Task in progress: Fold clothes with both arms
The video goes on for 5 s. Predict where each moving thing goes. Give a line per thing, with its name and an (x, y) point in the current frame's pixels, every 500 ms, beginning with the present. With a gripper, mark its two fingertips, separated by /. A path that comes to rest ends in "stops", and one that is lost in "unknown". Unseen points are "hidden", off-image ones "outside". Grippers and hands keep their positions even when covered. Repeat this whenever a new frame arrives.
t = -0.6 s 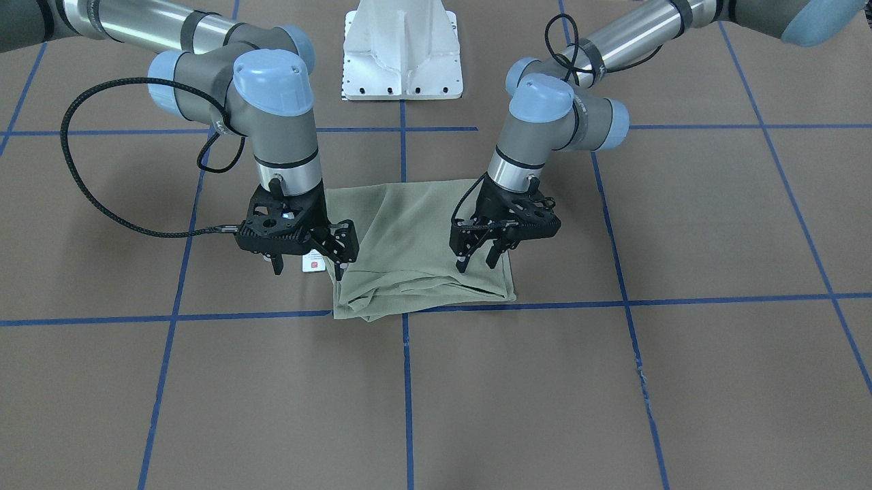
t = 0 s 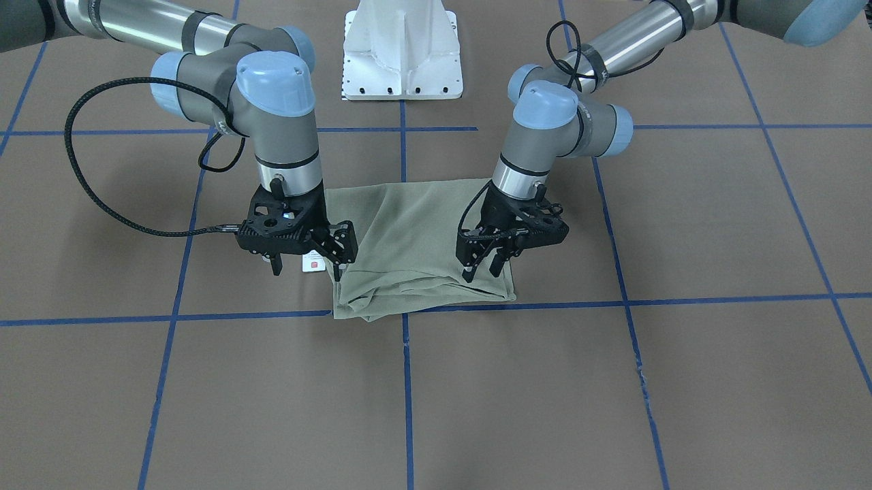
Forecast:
green folded shirt with tag: (420, 248) (420, 248) (420, 248) (428, 256) (435, 264) stops
robot's left gripper: (492, 274)/(467, 279) (488, 282)/(464, 288) (482, 288)/(476, 289) (494, 300)/(494, 300) (513, 314)/(512, 314) (541, 314)/(523, 313) (678, 293)/(620, 279) outside/(837, 253) outside outside outside
robot's right gripper: (336, 278)/(282, 273) (337, 278)/(282, 273) (337, 278)/(282, 273) (337, 278)/(282, 272) (336, 278)/(281, 273) (332, 279)/(276, 275) (242, 289)/(177, 294) outside outside outside outside

